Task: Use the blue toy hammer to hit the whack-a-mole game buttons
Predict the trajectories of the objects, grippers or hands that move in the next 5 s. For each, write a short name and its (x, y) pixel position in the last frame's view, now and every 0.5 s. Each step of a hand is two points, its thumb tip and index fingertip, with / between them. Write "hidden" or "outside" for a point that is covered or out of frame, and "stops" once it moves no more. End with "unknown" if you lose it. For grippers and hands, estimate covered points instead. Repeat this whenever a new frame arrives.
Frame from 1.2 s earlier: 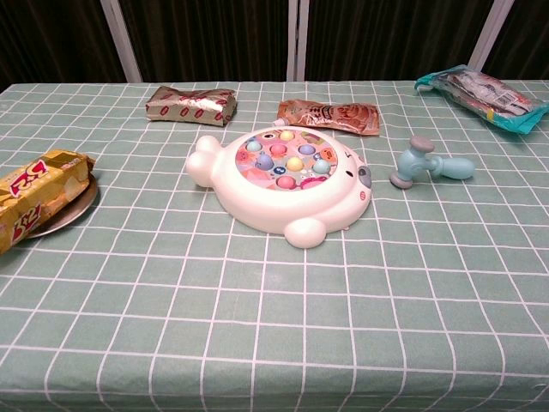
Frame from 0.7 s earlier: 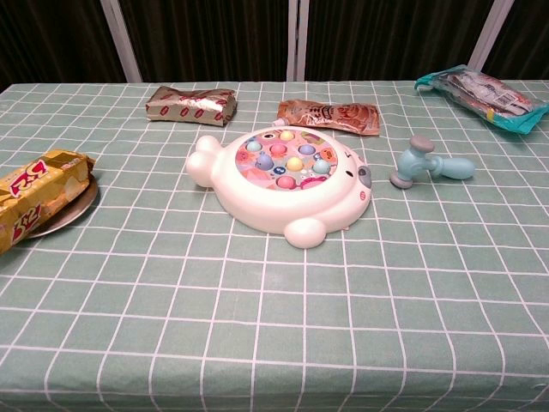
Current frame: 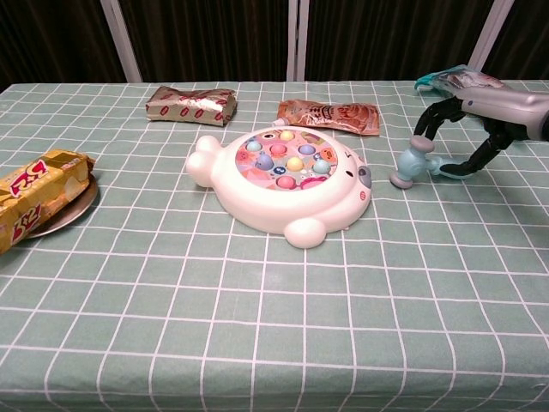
blue toy hammer: (428, 164) (428, 164) (428, 164) (429, 164) (427, 161) (412, 139) (385, 111) (334, 137) (319, 127) (327, 108) (407, 129)
robot hand: (440, 168)/(415, 140) (426, 173)/(410, 144) (426, 173)/(416, 147) (424, 172)/(416, 148) (422, 167)/(417, 146) (407, 146)/(401, 126) (381, 119)/(372, 98) (335, 143)/(319, 120) (321, 134)/(305, 109) (328, 116)/(313, 93) (405, 137)/(398, 114)

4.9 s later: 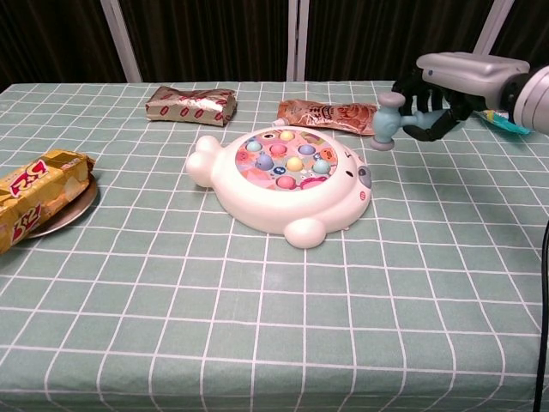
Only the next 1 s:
blue toy hammer: (404, 121) (417, 161) (420, 165)
robot hand: (403, 129)/(395, 106) (413, 168)/(408, 147) (417, 173)/(395, 152)

